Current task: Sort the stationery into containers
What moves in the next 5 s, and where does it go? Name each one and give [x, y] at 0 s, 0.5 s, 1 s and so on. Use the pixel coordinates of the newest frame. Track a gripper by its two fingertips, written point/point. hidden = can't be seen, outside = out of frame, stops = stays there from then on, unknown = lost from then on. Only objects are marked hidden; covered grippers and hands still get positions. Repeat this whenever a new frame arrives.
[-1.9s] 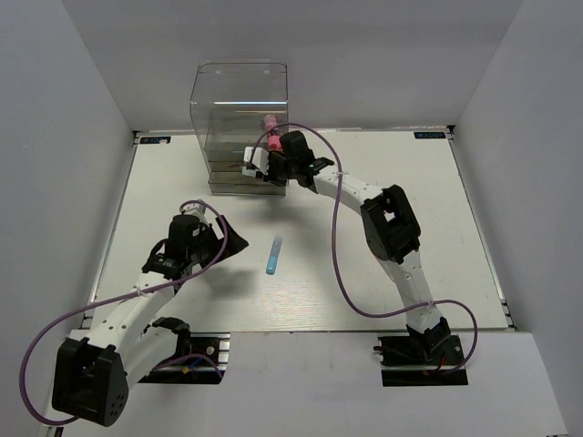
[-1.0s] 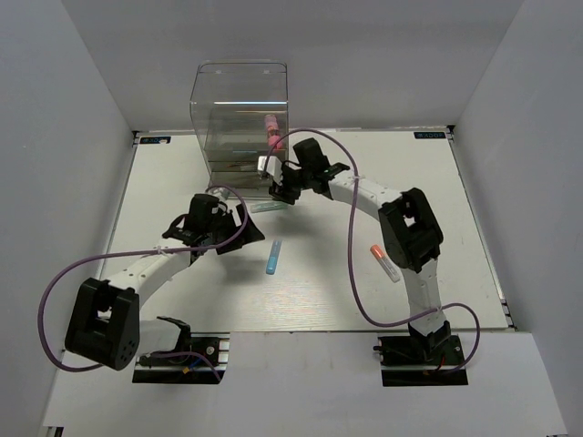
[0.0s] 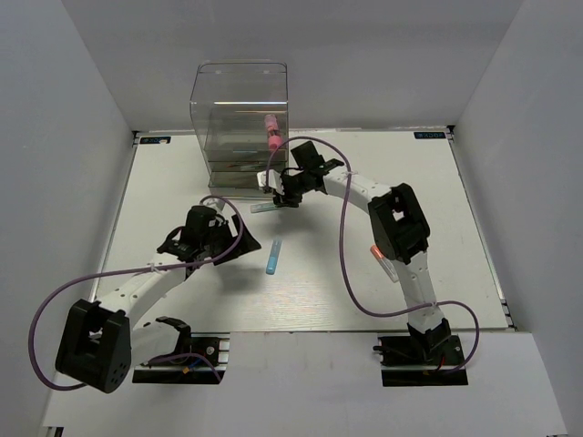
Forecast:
green highlighter: [270, 207] [270, 207] [268, 205] [262, 181] [263, 178] [261, 190] [261, 191] [261, 191] hidden [261, 191] [261, 191]
blue highlighter: [274, 255] [274, 255] [274, 255] [274, 255] [274, 255] [274, 255] [274, 254] [270, 248] [269, 204] [266, 181] [267, 184]
robot's left gripper: [238, 254]/[260, 246] [236, 257]/[258, 248] [237, 257]/[258, 248] [240, 258]/[262, 249] [249, 254]/[272, 246] [257, 251]/[281, 245] [267, 254]/[282, 253] [266, 246]/[273, 245] [266, 203]/[271, 199] [265, 183]/[267, 176] [263, 186]/[264, 172]
robot's right gripper: [276, 207]/[274, 195] [281, 210]/[279, 202] [284, 218]/[283, 214] [274, 181]/[274, 176] [275, 182]/[274, 171] [280, 187]/[281, 174] [326, 165]/[329, 161] [349, 175]/[353, 172] [351, 182]/[355, 178] [352, 188]/[357, 185] [353, 199]/[362, 191]

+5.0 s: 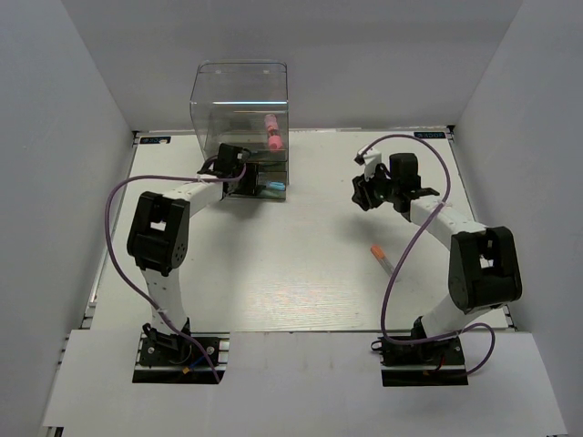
orange-capped highlighter: [385, 263] [385, 263] [385, 263] [383, 262] [361, 238] [294, 198] [263, 182] [263, 182] [261, 181] hidden hidden
robot's left gripper: [263, 186]/[264, 172] [262, 179]/[268, 158] [246, 206]/[261, 185] [241, 221]/[256, 200] [235, 241]/[251, 220] [237, 248]/[250, 226] [235, 251]/[248, 229] [232, 253]/[245, 230] [231, 255]/[244, 232] [229, 257]/[242, 233] [228, 261]/[240, 237]
robot's right gripper: [353, 199]/[362, 191] [361, 234]/[371, 223] [378, 255]/[392, 241] [383, 274]/[392, 265] [368, 250]/[371, 245] [293, 189]/[294, 183] [263, 182]/[263, 176] [260, 181]/[261, 176] [248, 187]/[248, 187] [257, 195]/[257, 195] [261, 186]/[261, 186]

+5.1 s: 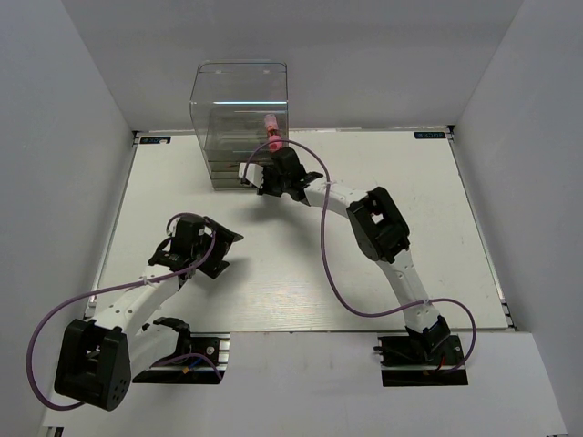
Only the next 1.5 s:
robot's left gripper: [228, 262]/[240, 237] [227, 264]/[240, 239] [231, 255]/[243, 231] [232, 232]/[248, 214]
robot's right gripper: [262, 185]/[262, 185] [263, 177]/[263, 177] [271, 207]/[273, 194] [301, 183]/[318, 164]

